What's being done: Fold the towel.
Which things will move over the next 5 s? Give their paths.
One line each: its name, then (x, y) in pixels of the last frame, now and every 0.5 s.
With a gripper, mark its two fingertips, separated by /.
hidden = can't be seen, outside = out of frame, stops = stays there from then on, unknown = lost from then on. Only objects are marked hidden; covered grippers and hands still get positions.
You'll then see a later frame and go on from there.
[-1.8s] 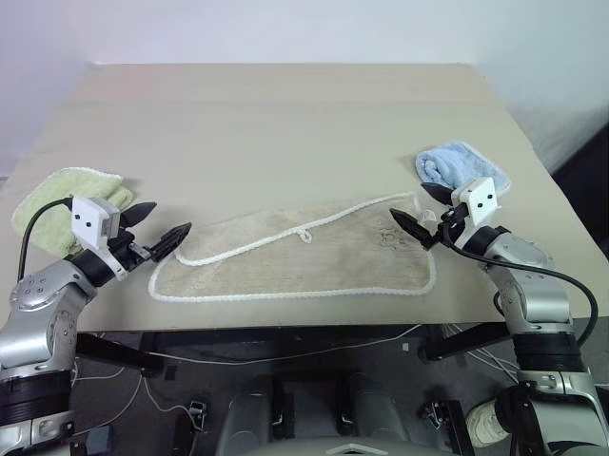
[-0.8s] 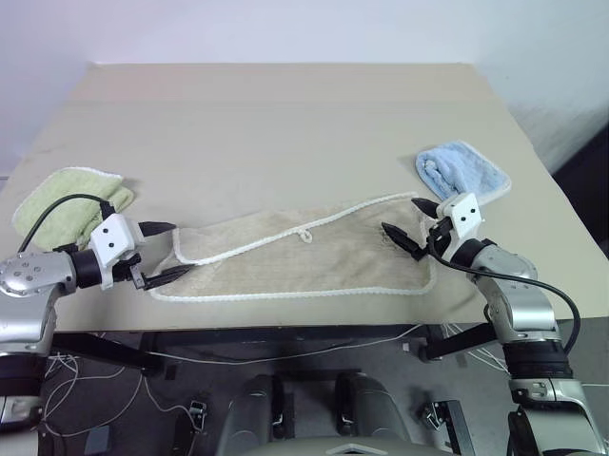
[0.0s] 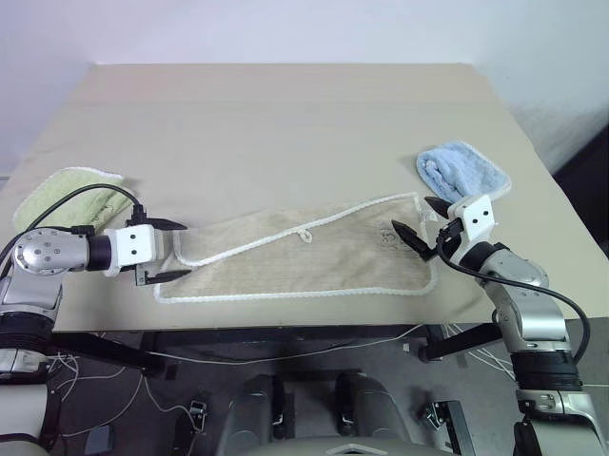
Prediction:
beige towel: (304, 252) (304, 252) (304, 252) (304, 252) (298, 239) (280, 165) (279, 188) (285, 229) (285, 227) (283, 224) (282, 223)
left gripper: (187, 227)/(192, 271) (188, 231)/(193, 259) (187, 240)/(192, 249) (189, 250)/(193, 258) (178, 212)/(182, 217) (138, 158)/(141, 160) (132, 218)/(136, 221) (144, 249)/(148, 251) (151, 229)/(160, 242) (134, 207)/(158, 222) (119, 200)/(156, 214)
right gripper: (423, 198)/(391, 220) (423, 188)/(393, 216) (421, 175)/(395, 209) (406, 183)/(395, 202) (408, 173)/(403, 181) (417, 145)/(415, 148) (431, 196)/(429, 201) (430, 209)/(427, 216) (408, 195)/(405, 205) (418, 164)/(402, 191) (436, 173)/(408, 205)

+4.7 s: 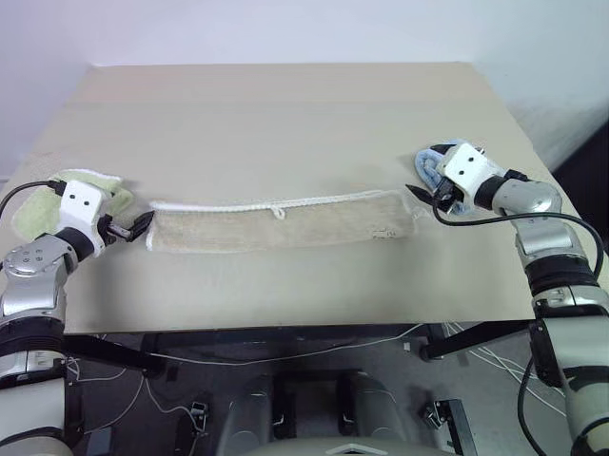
beige towel: (282, 223) (283, 222) (283, 222) (283, 222) (284, 222) (315, 218) (318, 215) (301, 218) stops
left gripper: (120, 198)/(154, 211) (118, 202)/(157, 217) (165, 215)/(195, 239) (206, 231)/(228, 263) (211, 234)/(233, 266) (213, 235)/(236, 267) (216, 233)/(239, 264) (221, 238)/(245, 269) (222, 250)/(246, 271) (218, 263)/(243, 262) (220, 258)/(240, 250)
right gripper: (430, 147)/(405, 184) (441, 190)/(410, 219) (416, 216)/(396, 213) (397, 233)/(386, 202) (400, 220)/(397, 209) (437, 208)/(436, 203) (406, 199)/(404, 197) (341, 214)/(332, 223) (342, 209)/(329, 224) (339, 209)/(335, 214) (344, 198)/(340, 201)

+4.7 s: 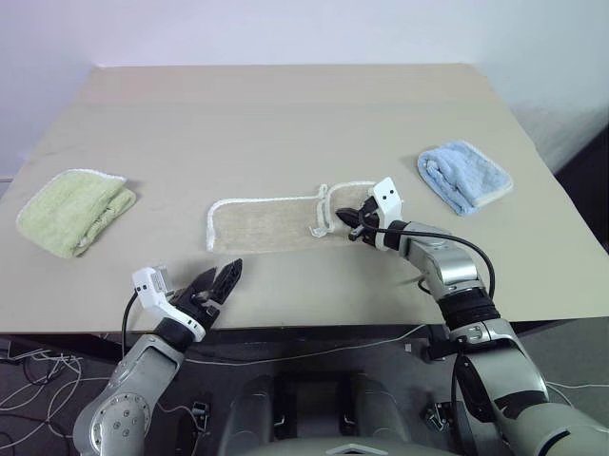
beige towel: (303, 219) (306, 219) (309, 219) (291, 218) (287, 209) (304, 213) (315, 217) (314, 219) (313, 220) (312, 220) (302, 220)
left gripper: (217, 267)/(242, 258) (222, 253)/(239, 245) (227, 238)/(236, 231) (199, 219)/(203, 216) (236, 186)/(241, 184) (302, 206)/(308, 210) (329, 223)/(336, 230) (302, 214)/(306, 217) (269, 216)/(273, 218) (224, 213)/(227, 215) (232, 221)/(236, 223)
right gripper: (339, 209)/(335, 212) (347, 191)/(343, 194) (355, 173)/(352, 175) (361, 168)/(357, 171) (362, 168)/(358, 171) (371, 170)/(368, 173) (366, 179)/(363, 182) (335, 200)/(332, 202) (337, 214)/(335, 214) (350, 215)/(348, 211) (319, 225)/(315, 218)

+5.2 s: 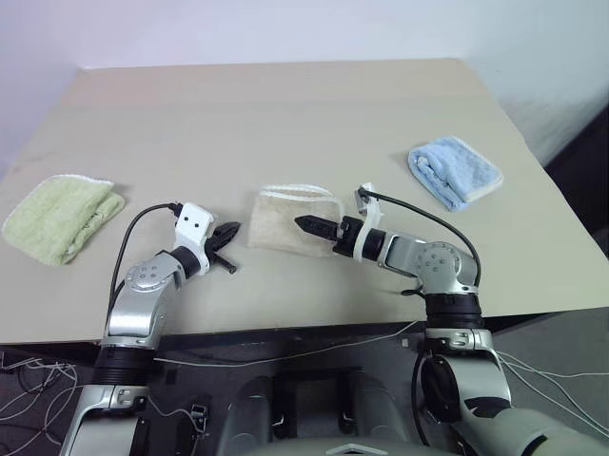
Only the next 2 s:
beige towel: (296, 220) (299, 218) (475, 128) (472, 146) (469, 163)
left gripper: (237, 222)/(241, 224) (239, 223)/(243, 225) (257, 227)/(261, 230) (260, 223)/(264, 226) (264, 219)/(267, 222)
right gripper: (299, 227)/(294, 219) (310, 219)/(307, 217) (476, 126)/(476, 121) (484, 158)/(486, 146) (492, 189)/(496, 171)

